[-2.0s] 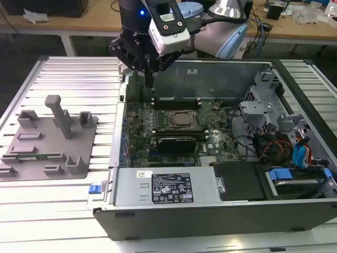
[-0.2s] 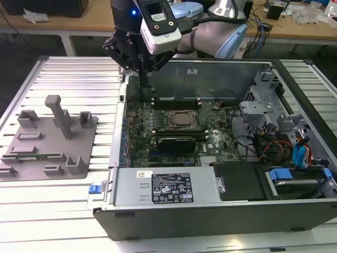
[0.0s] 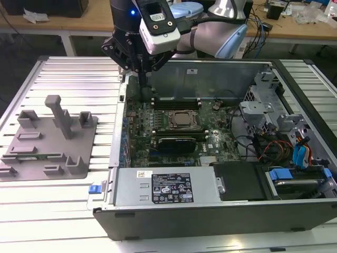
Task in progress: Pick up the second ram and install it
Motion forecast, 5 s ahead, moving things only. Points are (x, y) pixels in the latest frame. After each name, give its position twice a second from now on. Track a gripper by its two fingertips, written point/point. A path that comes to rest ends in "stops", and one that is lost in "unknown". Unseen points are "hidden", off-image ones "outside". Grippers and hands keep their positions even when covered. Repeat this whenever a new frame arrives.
gripper: (138, 97)/(138, 97) (136, 96)/(136, 96) (134, 96)/(134, 96) (131, 96)/(131, 96) (127, 96)/(127, 96) (123, 96)/(123, 96) (118, 96)/(118, 96) (113, 96)/(113, 96) (108, 96)/(108, 96) (101, 96)/(101, 96) (94, 96)/(94, 96)

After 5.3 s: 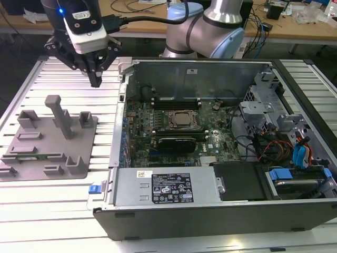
gripper: (90, 96)/(90, 96) (83, 96)/(83, 96) (78, 96)/(78, 96) (70, 96)/(70, 96) (59, 96)/(59, 96) (46, 98)/(46, 98) (37, 101)/(37, 101) (28, 104)/(28, 104) (22, 108)/(22, 108) (17, 114)/(17, 114) (14, 121)/(14, 121)

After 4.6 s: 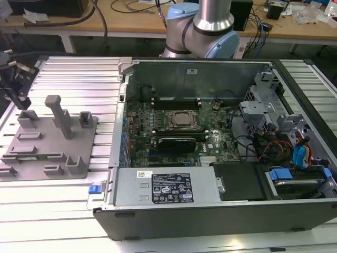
gripper: (16, 116)/(16, 116) (13, 122)/(13, 122) (12, 126)/(12, 126) (11, 127)/(11, 127) (11, 127)/(11, 127) (11, 127)/(11, 127) (11, 127)/(11, 127) stops

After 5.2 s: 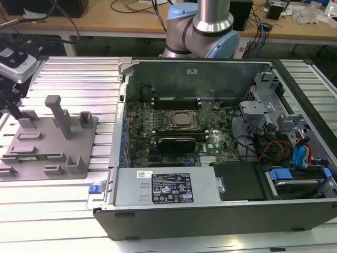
gripper: (8, 127)/(8, 127) (7, 128)/(7, 128) (6, 128)/(6, 128) (5, 129)/(5, 129) (5, 129)/(5, 129) (5, 130)/(5, 130) (5, 130)/(5, 130) (6, 133)/(6, 133) (7, 138)/(7, 138) (8, 141)/(8, 141) (8, 143)/(8, 143)

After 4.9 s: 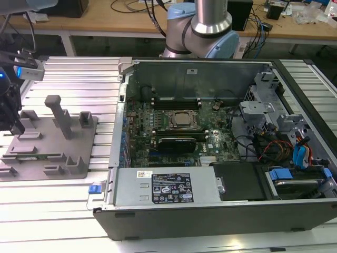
gripper: (8, 143)/(8, 143) (9, 144)/(9, 144) (9, 144)/(9, 144) (11, 148)/(11, 148) (11, 152)/(11, 152) (12, 155)/(12, 155) (13, 158)/(13, 158) (13, 160)/(13, 160) (14, 161)/(14, 161) (15, 160)/(14, 161) (15, 159)/(13, 164)

